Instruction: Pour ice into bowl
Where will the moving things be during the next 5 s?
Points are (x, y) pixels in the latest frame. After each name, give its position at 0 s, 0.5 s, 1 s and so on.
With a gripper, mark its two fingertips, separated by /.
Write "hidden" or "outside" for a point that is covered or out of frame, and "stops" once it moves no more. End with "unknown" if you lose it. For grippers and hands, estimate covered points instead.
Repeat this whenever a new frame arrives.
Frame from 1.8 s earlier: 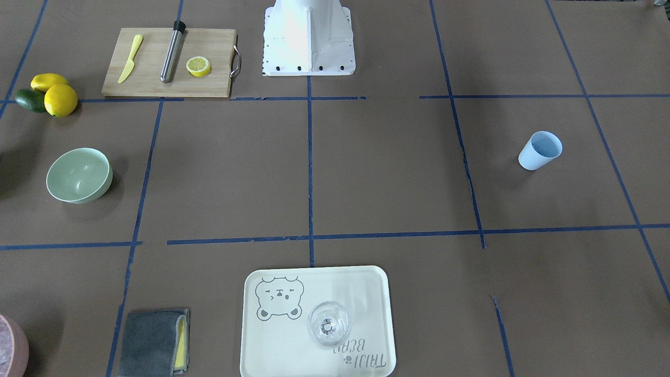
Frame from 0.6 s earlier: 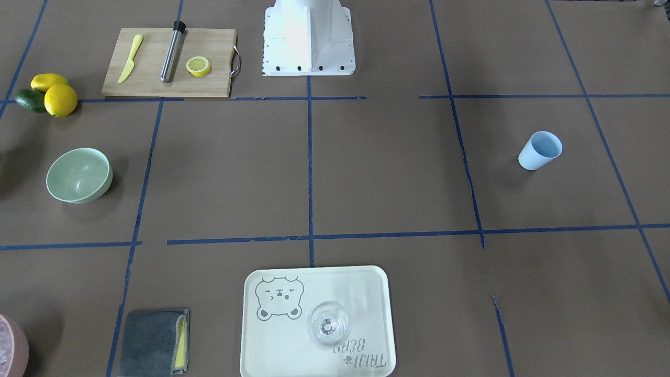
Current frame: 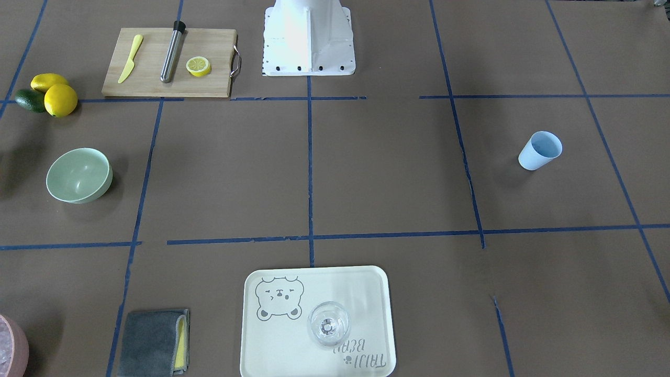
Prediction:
green bowl: (80, 175) (80, 175) (80, 175) (91, 170) (113, 165) (199, 164) (286, 163) (362, 161) stops
robot's right gripper: outside (36, 174)/outside (70, 176)/(31, 184) (61, 180)/(52, 182) (85, 175)/(83, 176) (188, 172)/(187, 172) (291, 163)/(290, 164) (337, 164)/(336, 164) (344, 166)/(329, 167) (291, 197)/(250, 198) (121, 209)/(68, 218)

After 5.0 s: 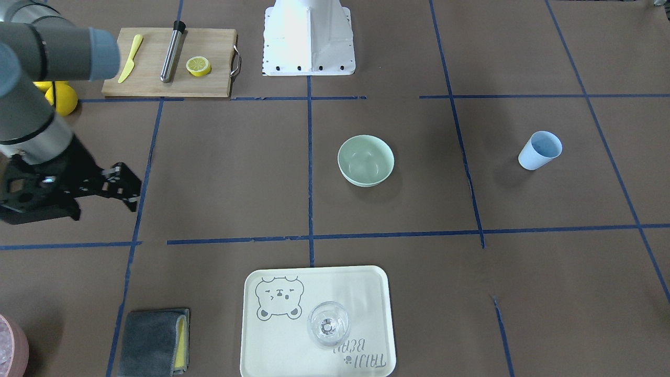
robot's left gripper: outside outside outside/(644, 124) (625, 142)/(583, 128) (613, 134)/(571, 128) (604, 130)/(565, 128) (587, 125)/(549, 124) (565, 126)/(528, 124) (555, 133)/(520, 132) (554, 136)/(519, 135) (557, 138)/(523, 137)
robot's right gripper: (136, 208)/(84, 216) outside outside outside outside outside outside stops

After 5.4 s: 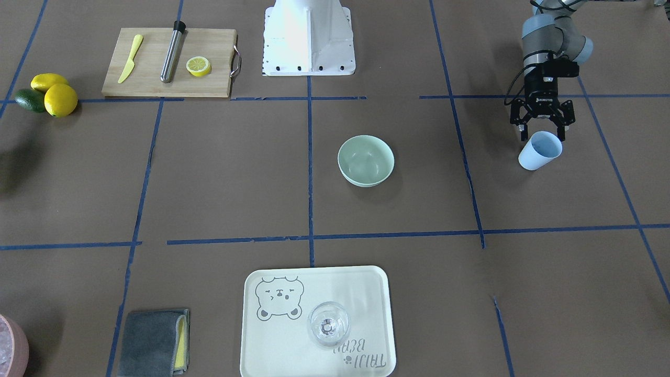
light blue cup: (540, 151) (543, 152) (545, 153) (545, 153) (545, 153) (544, 153) (537, 151) (514, 149) (483, 145) (454, 146) (427, 152)
robot's left gripper: (561, 141)/(527, 141) (558, 148)/(524, 149) (562, 154)/(528, 156) (558, 159)/(524, 160) (561, 161)/(527, 162) (554, 165)/(522, 166) (545, 167)/(521, 168) (531, 163)/(504, 163) (489, 164)/(461, 160) (467, 166)/(438, 164) (440, 172)/(414, 173)

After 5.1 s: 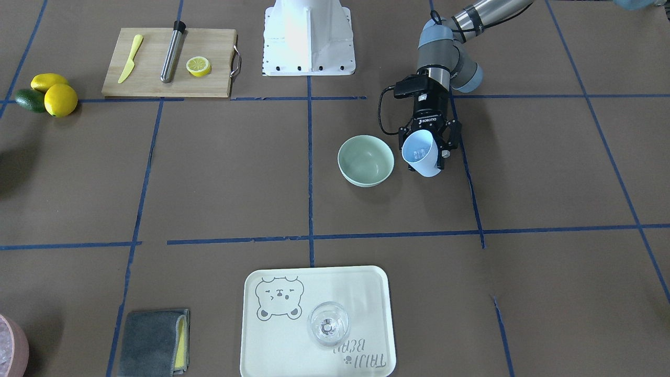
light blue cup: (422, 153) (417, 150) (412, 147) (408, 146) (407, 146) (405, 146) (405, 143) (406, 135) (408, 127) (405, 111) (405, 95)
ice cubes: (420, 155) hidden hidden hidden hidden hidden (363, 169) stops
robot's left gripper: (440, 172)/(414, 174) (436, 168)/(416, 173) (423, 159)/(412, 168) (416, 158)/(414, 168) (412, 159)/(415, 169) (411, 157)/(415, 167) (410, 156)/(415, 167) (414, 152)/(417, 164) (425, 141)/(411, 154) (417, 133)/(389, 135) (412, 120)/(382, 112)

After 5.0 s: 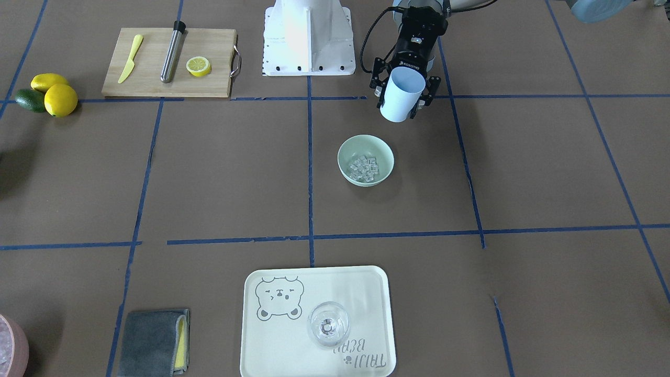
light blue cup: (402, 94) (432, 98) (461, 102) (477, 101) (479, 95) (498, 105) (528, 124) (540, 140) (544, 153) (546, 164) (544, 165)
robot's left gripper: (411, 121)/(381, 112) (429, 124)/(399, 116) (465, 131)/(436, 125) (487, 117)/(459, 108) (490, 118)/(464, 106) (494, 125)/(471, 111) (534, 143)/(508, 137) (547, 159)/(523, 158) (548, 175)/(525, 177) (554, 177)/(530, 180) (554, 177)/(529, 180)

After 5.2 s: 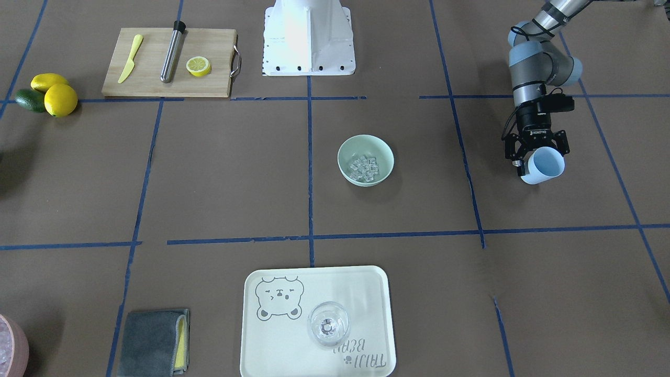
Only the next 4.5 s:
robot's left gripper: (557, 174)/(524, 177) (563, 169)/(530, 171) (589, 165)/(554, 169) (608, 174)/(564, 175) (656, 191)/(603, 187) outside outside outside outside outside
robot's right gripper: outside outside outside outside outside outside outside (148, 153)/(105, 169) (279, 136)/(237, 143) (339, 152)/(300, 153)

